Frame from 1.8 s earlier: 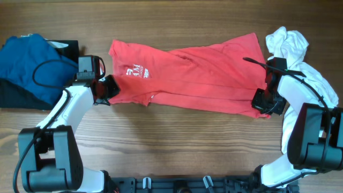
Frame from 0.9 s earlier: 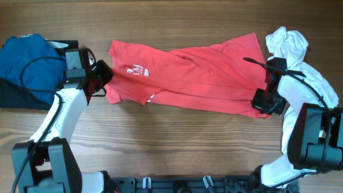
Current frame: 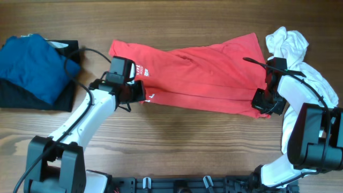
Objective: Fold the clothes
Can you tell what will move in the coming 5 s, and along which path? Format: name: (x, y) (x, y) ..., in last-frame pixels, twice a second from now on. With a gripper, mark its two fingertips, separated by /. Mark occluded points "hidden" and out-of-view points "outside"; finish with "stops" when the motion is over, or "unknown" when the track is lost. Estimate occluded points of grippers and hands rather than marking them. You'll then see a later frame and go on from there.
red t-shirt: (193, 77) (193, 77) (193, 77) (193, 77) (191, 82) (186, 92) (183, 98) (182, 99) (182, 99) (185, 102) (190, 107)
robot's left gripper: (132, 92)/(143, 91) (139, 97)/(142, 96) (153, 74)/(153, 74) (101, 94)/(115, 87) (108, 97)/(108, 97) (82, 125)/(82, 125) (78, 127)/(83, 123) (95, 63)/(112, 58) (111, 74)/(126, 70) (116, 98)/(116, 98) (123, 119)/(123, 119)
robot's right gripper: (263, 111)/(263, 111) (263, 111)/(263, 111) (263, 111)/(263, 111) (263, 111)/(263, 111) (263, 111)/(263, 111) (263, 123)/(264, 123) (260, 121)/(270, 126) (252, 115)/(262, 119) stops

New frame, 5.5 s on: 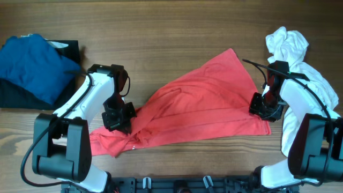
red t-shirt: (191, 109) (191, 109) (191, 109) (187, 105) (182, 101) (178, 96) (178, 96) stops
robot's left gripper: (128, 132)/(128, 132) (128, 73)/(140, 69) (117, 105)/(129, 102) (124, 112)/(124, 112) (111, 49)/(118, 46) (108, 64)/(119, 60) (120, 64)/(131, 59) (131, 49)/(131, 49) (142, 38)/(155, 37) (105, 36)/(118, 33) (115, 43)/(126, 41)
robot's right gripper: (251, 114)/(262, 118) (251, 114)/(262, 118) (251, 114)/(262, 118) (251, 114)/(262, 118) (251, 114)/(262, 119) (248, 104)/(258, 108) (234, 56)/(249, 58) (233, 57)/(245, 59) (232, 59)/(245, 61) (232, 61)/(245, 63) (232, 63)/(244, 65)

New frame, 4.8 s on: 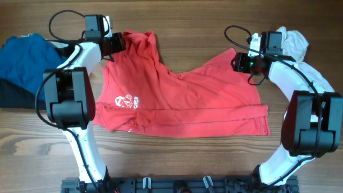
robot's left gripper: (111, 43)/(122, 40) (127, 44)/(127, 44) (115, 41)/(125, 40) (119, 49)/(124, 48) (105, 70)/(110, 69) (99, 44)/(110, 42) (108, 52)/(113, 51) (113, 54)/(113, 54) (113, 54)/(114, 54) (113, 54)/(113, 54) (95, 43)/(95, 43)
robot's right gripper: (232, 63)/(244, 65) (233, 61)/(246, 63) (234, 59)/(246, 61) (233, 62)/(246, 64) (233, 64)/(246, 67) (233, 65)/(246, 67) (233, 65)/(246, 67) (236, 48)/(249, 49) (222, 50)/(233, 50) (236, 54)/(236, 54) (258, 53)/(258, 53)

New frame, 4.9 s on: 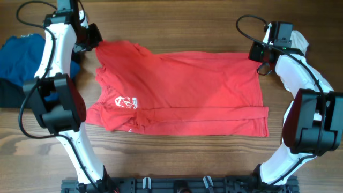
red t-shirt: (177, 91) (177, 90) (178, 103) (177, 109) stops
robot's left gripper: (95, 43)/(95, 43) (88, 41)/(88, 41) (100, 76)/(100, 76) (100, 93)/(100, 93) (95, 106)/(95, 106) (85, 109)/(85, 109) (83, 117)/(88, 113) (116, 93)/(124, 88) (118, 100)/(119, 98) (136, 94)/(136, 94) (136, 111)/(140, 110)
robot's right gripper: (257, 52)/(258, 52) (268, 55)/(268, 55) (268, 73)/(268, 73) (265, 97)/(266, 97) (272, 107)/(272, 107) (269, 110)/(271, 111) (264, 108)/(272, 111) (259, 104)/(267, 107) stops

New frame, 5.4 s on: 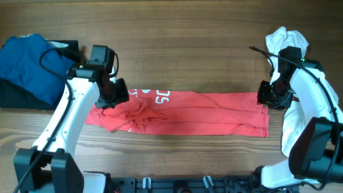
red t-shirt: (176, 112) (176, 112) (179, 110) (182, 109) (184, 108) (179, 107) stops
robot's left gripper: (114, 102)/(125, 98) (103, 119)/(113, 112) (98, 109)/(114, 99) (97, 110)/(114, 99) (97, 109)/(114, 99) (97, 113)/(114, 102) (97, 113)/(114, 102) (97, 113)/(114, 102) (97, 113)/(114, 102) (99, 113)/(120, 101) (122, 106)/(135, 100)
robot's right gripper: (259, 103)/(268, 107) (257, 104)/(269, 108) (249, 106)/(266, 112) (246, 113)/(246, 114) (272, 94)/(273, 94) (231, 91)/(232, 91) (209, 94)/(216, 95) (208, 90)/(216, 91) (205, 96)/(212, 96) (201, 92)/(210, 92) (226, 94)/(238, 97)

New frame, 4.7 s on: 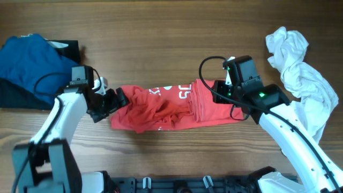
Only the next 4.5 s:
red t-shirt: (177, 106) (180, 106) (151, 107) (163, 106) (175, 104) (174, 106) (174, 106) (176, 106) (178, 106) (180, 106)
robot's left gripper: (107, 111)/(127, 101) (129, 110)/(141, 107) (99, 107)/(99, 107) (132, 86)/(132, 86) (177, 87)/(177, 87) (185, 92)/(197, 90) (133, 84)/(140, 81) (136, 88)/(143, 85) stops
robot's right gripper: (213, 90)/(225, 91) (240, 95)/(252, 100) (231, 100)/(241, 103) (221, 106)/(231, 108) (222, 108)/(232, 110) (222, 109)/(232, 110) (180, 112)/(187, 108) (189, 115)/(192, 114) (200, 102)/(205, 101) (196, 104)/(200, 104)

